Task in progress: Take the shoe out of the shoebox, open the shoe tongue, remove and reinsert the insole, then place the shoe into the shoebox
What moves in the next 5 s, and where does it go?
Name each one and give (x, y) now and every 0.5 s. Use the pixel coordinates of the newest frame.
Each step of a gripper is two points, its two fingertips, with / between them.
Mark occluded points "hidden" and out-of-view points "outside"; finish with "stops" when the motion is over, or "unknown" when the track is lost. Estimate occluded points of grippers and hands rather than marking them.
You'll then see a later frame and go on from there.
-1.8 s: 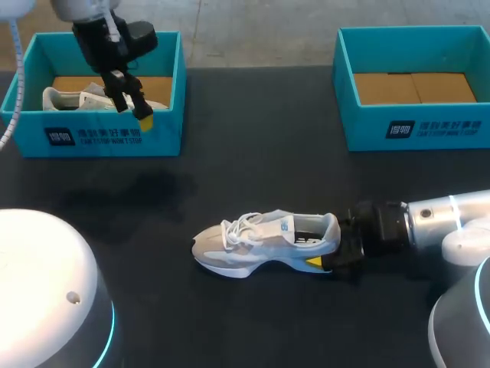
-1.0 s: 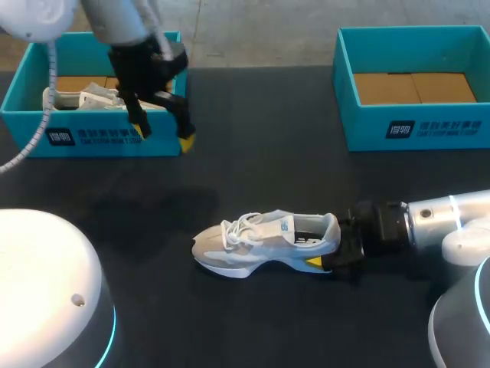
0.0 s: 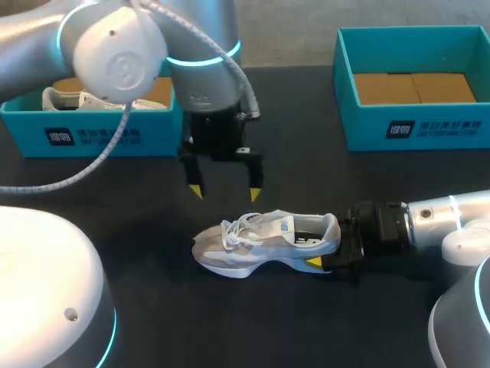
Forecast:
robot's left gripper: (205, 194)/(250, 196) (221, 203)/(267, 202) (247, 213)/(292, 214) (255, 221)/(299, 223) (257, 224)/(299, 229) (255, 227)/(296, 232) (248, 227)/(287, 232) (247, 226)/(271, 228) (246, 224)/(260, 225) (248, 222)/(250, 222) (227, 220)/(228, 220)

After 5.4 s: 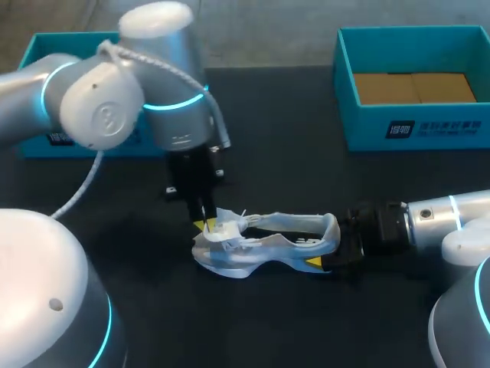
robot's left gripper: (206, 229)/(208, 228) (201, 239)/(203, 239) (189, 235)/(205, 232) (186, 209)/(208, 206) (213, 201)/(213, 201) (227, 197)/(227, 198) (232, 194)/(233, 195) (254, 200)/(254, 201) (279, 213)/(279, 213) (289, 228)/(289, 229) (291, 230)/(291, 230)

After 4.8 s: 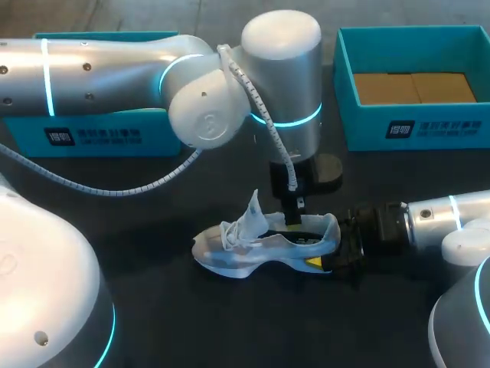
robot's left gripper: (293, 227)/(293, 227) (287, 232)/(288, 233) (285, 239)/(285, 239) (280, 245)/(280, 245) (279, 256)/(279, 257) (281, 256)/(281, 256) (282, 249)/(283, 258) (281, 242)/(283, 256) (280, 237)/(281, 243) (283, 232)/(284, 236) (278, 231)/(279, 234)

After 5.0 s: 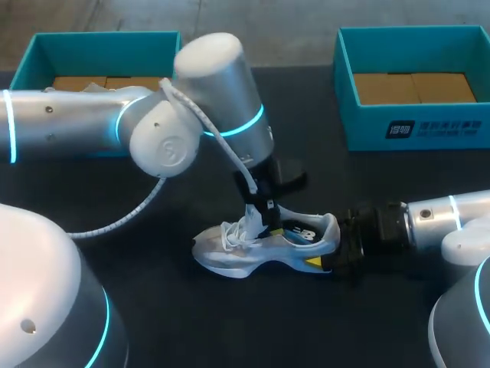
robot's left gripper: (278, 231)/(279, 234) (275, 227)/(276, 229) (277, 226)/(277, 232) (280, 219)/(280, 233) (286, 221)/(286, 238) (291, 226)/(293, 246) (298, 223)/(301, 245) (304, 227)/(308, 248) (308, 228)/(310, 237) (309, 231)/(310, 233) (313, 230)/(313, 232)

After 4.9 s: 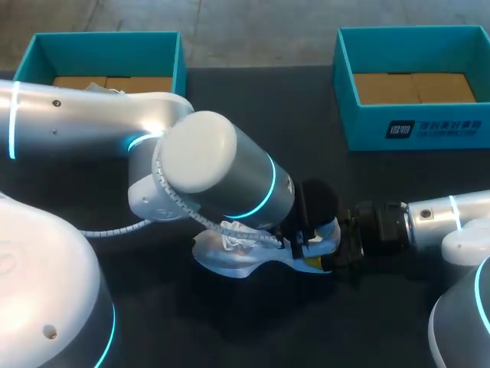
blue and black insole: (273, 238) (276, 237) (278, 237) (279, 238) (279, 238) (279, 238) (279, 238) (279, 238) (279, 236) (281, 234) (288, 232)
robot's left gripper: (313, 231)/(313, 233) (316, 223)/(316, 224) (315, 222)/(318, 233) (310, 224)/(314, 240) (305, 227)/(310, 245) (305, 224)/(310, 241) (306, 224)/(311, 240) (306, 222)/(311, 238) (310, 216)/(315, 230) (312, 220)/(313, 222) (321, 223)/(322, 226)

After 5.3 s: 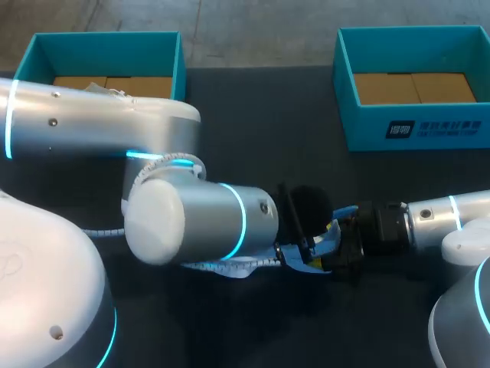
blue and black insole: (292, 231) (296, 222) (301, 214) (306, 207) (305, 197) (295, 176) (294, 168) (306, 146) (318, 131) (320, 124) (328, 107)
robot's left gripper: (327, 219)/(328, 222) (327, 208)/(328, 211) (333, 198)/(334, 201) (341, 180)/(342, 182) (343, 167)/(344, 169) (333, 144)/(334, 146) (331, 140)/(333, 142) (335, 110)/(336, 111) (344, 91)/(344, 91) (347, 81)/(347, 81) (347, 62)/(348, 62)

